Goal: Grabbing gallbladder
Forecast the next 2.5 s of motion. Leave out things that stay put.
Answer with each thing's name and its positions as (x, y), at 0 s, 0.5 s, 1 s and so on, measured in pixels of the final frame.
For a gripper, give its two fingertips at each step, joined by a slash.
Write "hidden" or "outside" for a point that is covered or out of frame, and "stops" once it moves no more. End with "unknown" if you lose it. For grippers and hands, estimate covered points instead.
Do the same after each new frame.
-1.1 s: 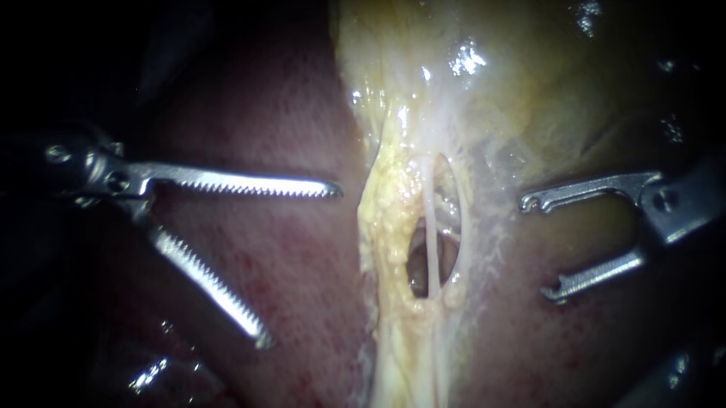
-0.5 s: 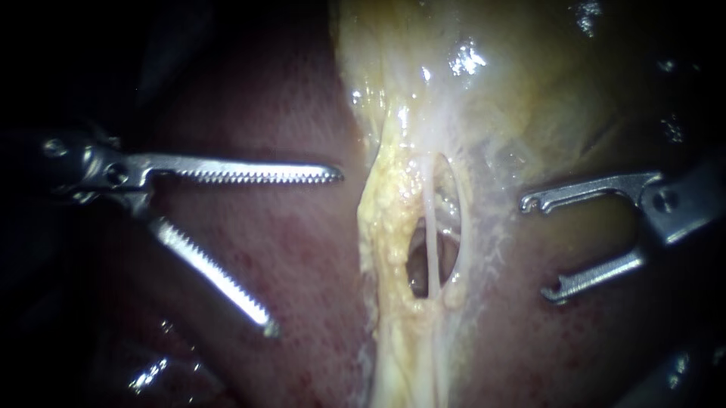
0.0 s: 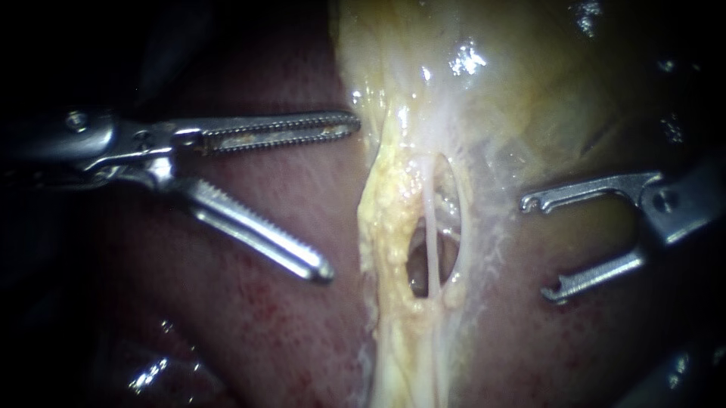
left gripper: (360, 122)/(331, 278) (387, 134)/(380, 264) (393, 145)/(393, 244) (395, 154)/(398, 224) (395, 161)/(397, 205) (394, 169)/(396, 186)

